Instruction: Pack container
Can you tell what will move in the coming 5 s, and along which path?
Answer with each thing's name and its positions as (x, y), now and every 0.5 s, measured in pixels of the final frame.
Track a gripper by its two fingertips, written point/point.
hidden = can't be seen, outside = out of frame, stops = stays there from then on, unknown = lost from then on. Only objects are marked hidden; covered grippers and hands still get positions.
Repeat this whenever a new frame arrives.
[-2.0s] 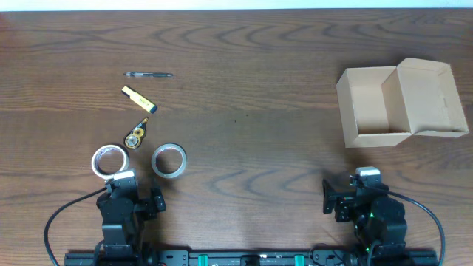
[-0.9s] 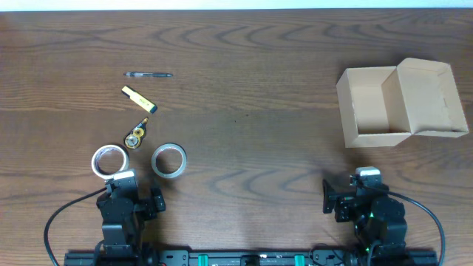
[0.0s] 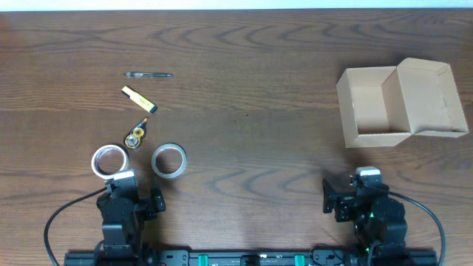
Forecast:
open cardboard box: (402, 103) (402, 103) (402, 103) (402, 103) (402, 103) (402, 103) (407, 105) (367, 80) (311, 63) (264, 63) (245, 70)
robot's right gripper: (325, 181)/(362, 177) (330, 171)/(370, 169) (332, 139)/(373, 139) (353, 107)/(394, 113) (349, 102)/(387, 106) (343, 114)/(373, 116) (356, 119)/(356, 119) (329, 106)/(329, 106) (264, 94)/(264, 94) (250, 114)/(250, 114) (254, 120)/(254, 120)

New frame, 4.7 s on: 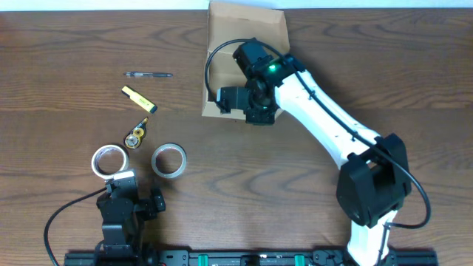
open cardboard box: (245, 63) (245, 75) (245, 84) stops
robot's right gripper: (251, 115)/(251, 115) (258, 129)/(258, 129) (256, 132)/(256, 132) (257, 148)/(256, 116) (256, 143)/(256, 109) (250, 129)/(264, 91) (300, 123)/(328, 92) (315, 168)/(351, 143) (317, 180)/(353, 164) (324, 178)/(362, 174) (325, 181)/(361, 180)

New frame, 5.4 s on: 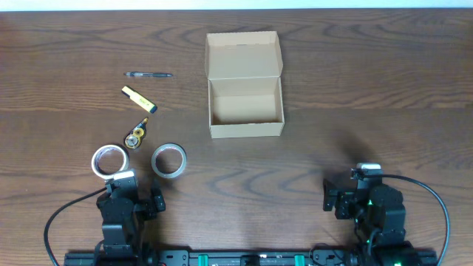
robot's left gripper: (117, 187)/(153, 180) (120, 184)/(156, 178) (125, 156)/(163, 154) (102, 122)/(143, 112) (78, 174)/(96, 135) (94, 177)/(100, 138) (114, 202)/(112, 166) (110, 198)/(104, 162) (112, 187)/(105, 157) (116, 184)/(110, 157) (115, 169)/(115, 167)

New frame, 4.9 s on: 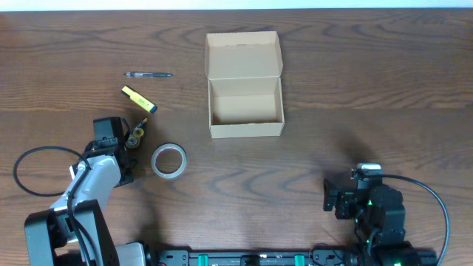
white tape roll: hidden (103, 150) (107, 110) (144, 65) (206, 39) (240, 73) (244, 91) (239, 97) (237, 104) (237, 112) (236, 115)
yellow and black correction tape dispenser: (136, 134) (146, 131) (149, 130) (149, 130) (149, 130) hidden (149, 130) stops
robot's left gripper: (115, 172)/(113, 165) (110, 168)/(109, 168) (103, 135)/(103, 134) (135, 70)/(136, 69) (197, 49)/(197, 49) (226, 80)/(226, 79) (230, 96)/(230, 96) (224, 104)/(224, 104) (223, 110)/(224, 110) (218, 111)/(226, 108) (215, 95)/(229, 90)

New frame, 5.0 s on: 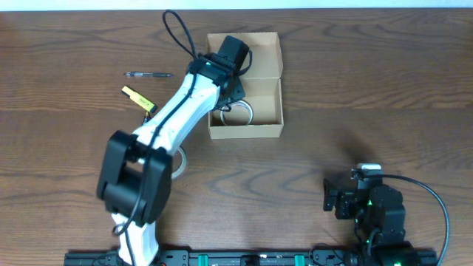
clear tape roll: (169, 160) (169, 160) (169, 160) (169, 160) hidden hidden (177, 152) (184, 109) (214, 69) (244, 74) (254, 92)
robot's left gripper: (217, 97)/(230, 92) (167, 123)/(180, 110) (162, 178)/(165, 163) (173, 184)/(175, 159) (173, 181)/(174, 165) (177, 177)/(177, 173) (176, 169)/(176, 169) (173, 116)/(174, 115) (200, 69)/(201, 68) (231, 82)/(232, 82) (238, 98)/(239, 98)

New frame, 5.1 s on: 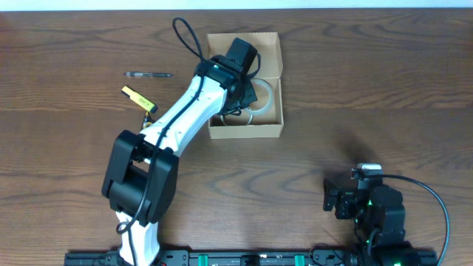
clear tape roll: (255, 97) (255, 101) (252, 107) stops
robot's left gripper: (241, 102)/(241, 102) (240, 106)/(242, 105) (239, 109)/(247, 106) (230, 95)/(245, 89) (161, 101)/(183, 84) (128, 133)/(150, 114) (136, 134)/(160, 118) (136, 138)/(161, 125) (136, 133)/(162, 124) (135, 141)/(159, 135) (133, 140)/(157, 134)

